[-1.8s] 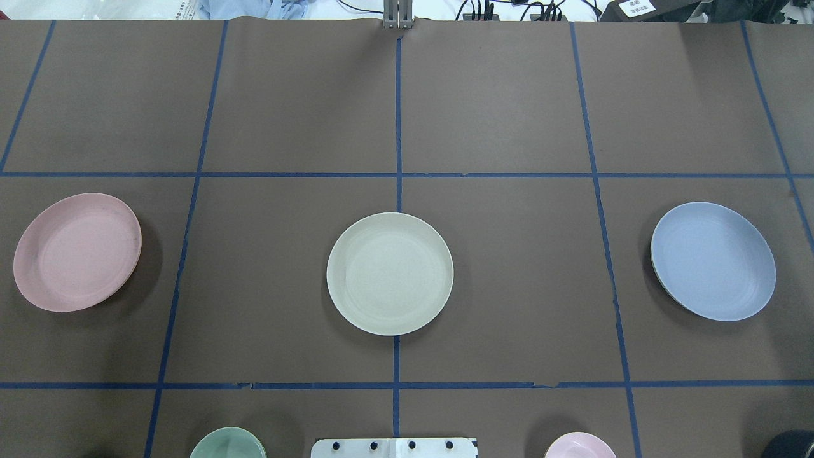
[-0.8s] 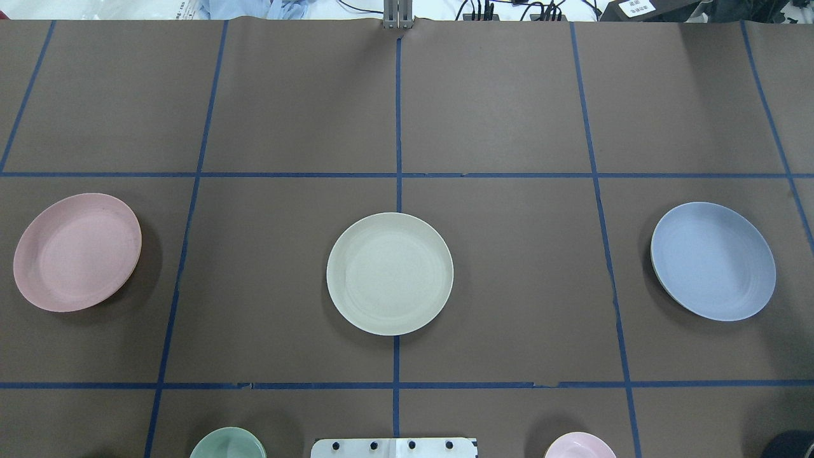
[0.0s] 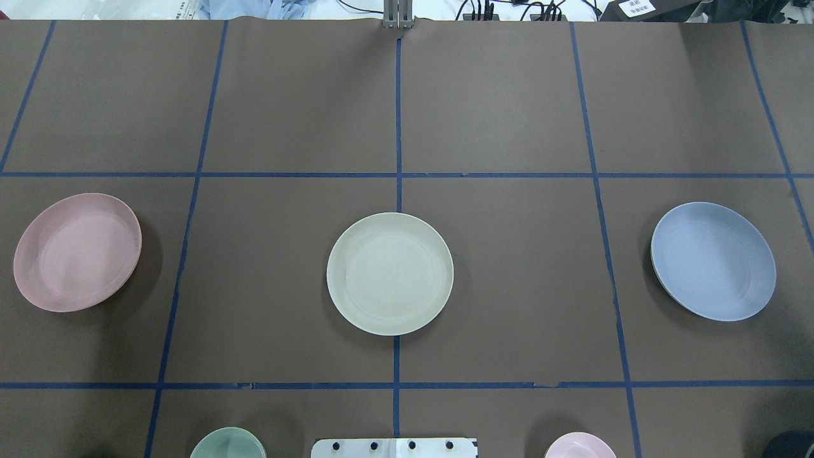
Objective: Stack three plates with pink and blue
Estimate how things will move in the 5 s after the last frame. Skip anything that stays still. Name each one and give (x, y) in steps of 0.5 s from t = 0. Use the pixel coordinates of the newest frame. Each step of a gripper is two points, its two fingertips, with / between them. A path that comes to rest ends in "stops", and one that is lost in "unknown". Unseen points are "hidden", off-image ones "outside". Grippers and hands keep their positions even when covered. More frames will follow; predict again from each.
pink plate: (78, 252) (80, 253) (83, 254) (85, 254) (104, 252) (157, 221) (271, 200) (359, 234) (385, 259) (390, 272) (390, 272)
robot's left gripper: outside outside/(19, 224) (15, 234)/(47, 240) (33, 240)/(42, 242) (48, 239)/(50, 239) (92, 213)/(94, 213) (211, 191)/(213, 191) (305, 227)/(306, 227) (315, 251)/(330, 250) (267, 215)/(309, 221) (201, 187)/(243, 200)
robot's right gripper: outside outside outside outside outside outside outside outside outside outside (754, 231)/(799, 225)

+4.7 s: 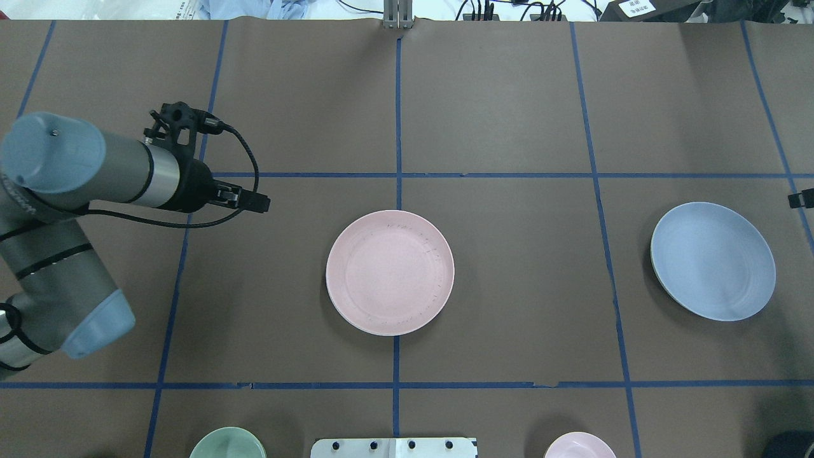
blue plate: (714, 261) (714, 261) (714, 261) (706, 268) (650, 237) (559, 193) (450, 211) (393, 255) (391, 264) (390, 272) (390, 272)
robot's left gripper: (226, 194)/(268, 206) (197, 185)/(240, 199) (197, 185)/(239, 198) (196, 185)/(238, 198) (167, 166)/(210, 181) (31, 100)/(76, 129) outside outside outside outside outside
robot's right gripper: (788, 202)/outside (745, 248)/(787, 242) (751, 260)/(780, 257) (757, 257)/(759, 257) (711, 229)/(713, 229) (625, 182)/(627, 182) (495, 203)/(497, 203) (452, 256)/(454, 256) (441, 257)/(461, 259) (496, 179)/(548, 178) (664, 135)/(712, 121)

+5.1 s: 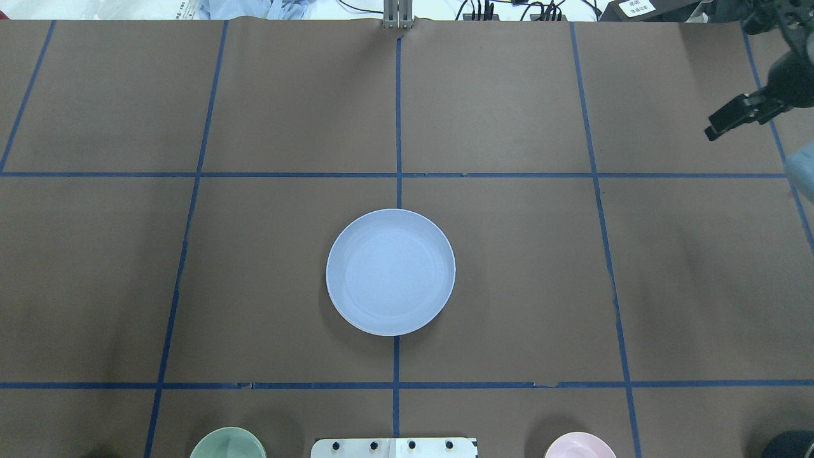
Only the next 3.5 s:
robot's right gripper: (707, 138)/(753, 123) outside outside outside stops

